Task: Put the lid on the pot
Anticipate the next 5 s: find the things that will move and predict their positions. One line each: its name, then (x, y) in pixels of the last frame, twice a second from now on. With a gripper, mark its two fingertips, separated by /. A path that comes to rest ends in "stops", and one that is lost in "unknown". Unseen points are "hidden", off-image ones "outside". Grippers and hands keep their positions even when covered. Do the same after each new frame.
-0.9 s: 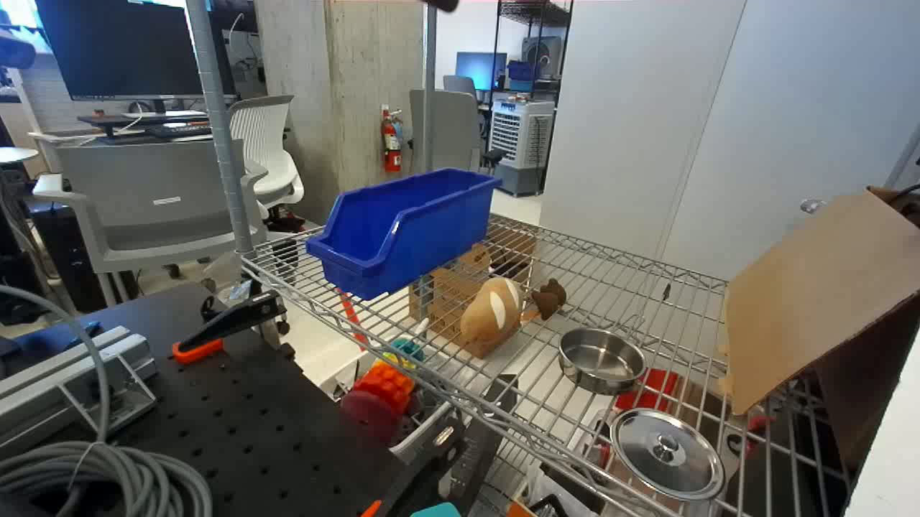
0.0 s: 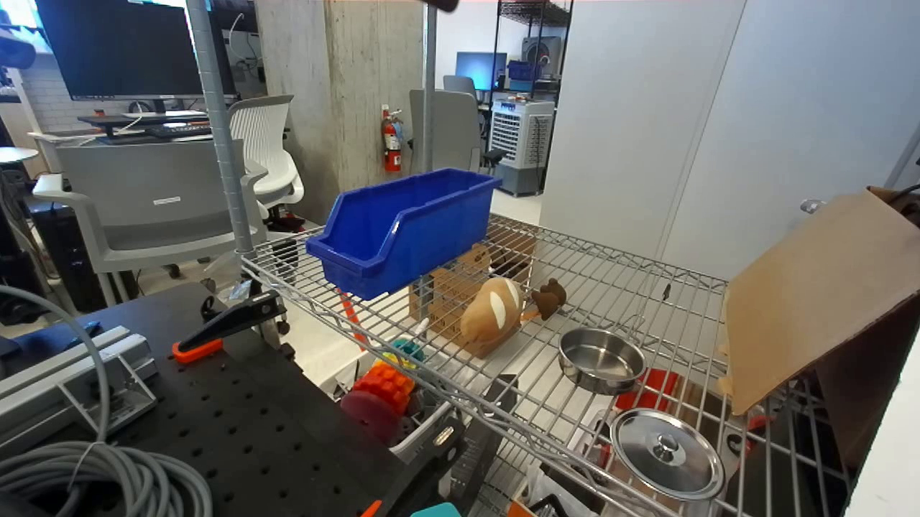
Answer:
gripper: outside outside outside (458, 4)/outside (683, 117)/(506, 77) (740, 262)/(595, 217) (753, 381)/(627, 327) (742, 460)/(627, 403) (737, 476)/(632, 420) (714, 476)/(645, 440) (698, 462)/(673, 450)

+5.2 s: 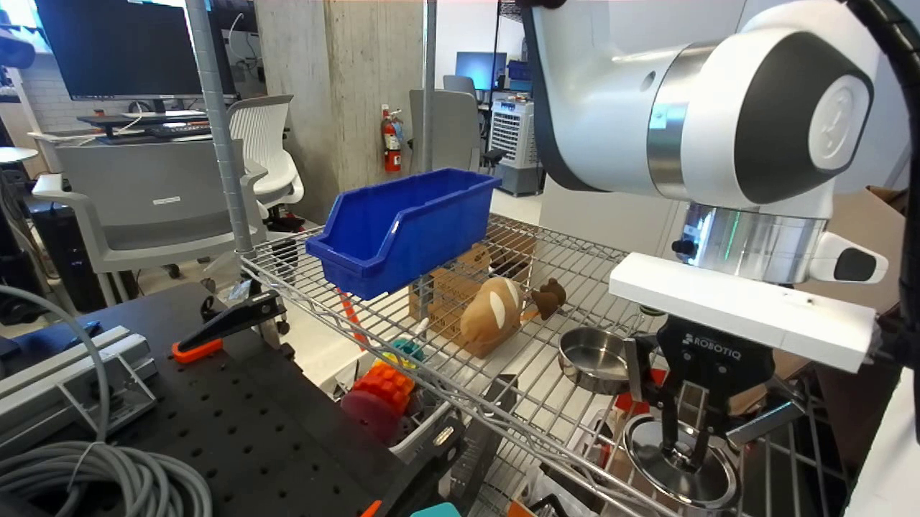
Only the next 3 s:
round steel pot lid: (681, 462) (687, 351) (627, 314) (597, 325) (598, 347) (606, 354) (607, 355)
gripper: (695, 462)/(670, 448) (710, 349)/(683, 339) (639, 309)/(619, 301) (608, 324)/(591, 317) (607, 345)/(590, 338) (626, 354)/(600, 344) (632, 337)/(569, 316)

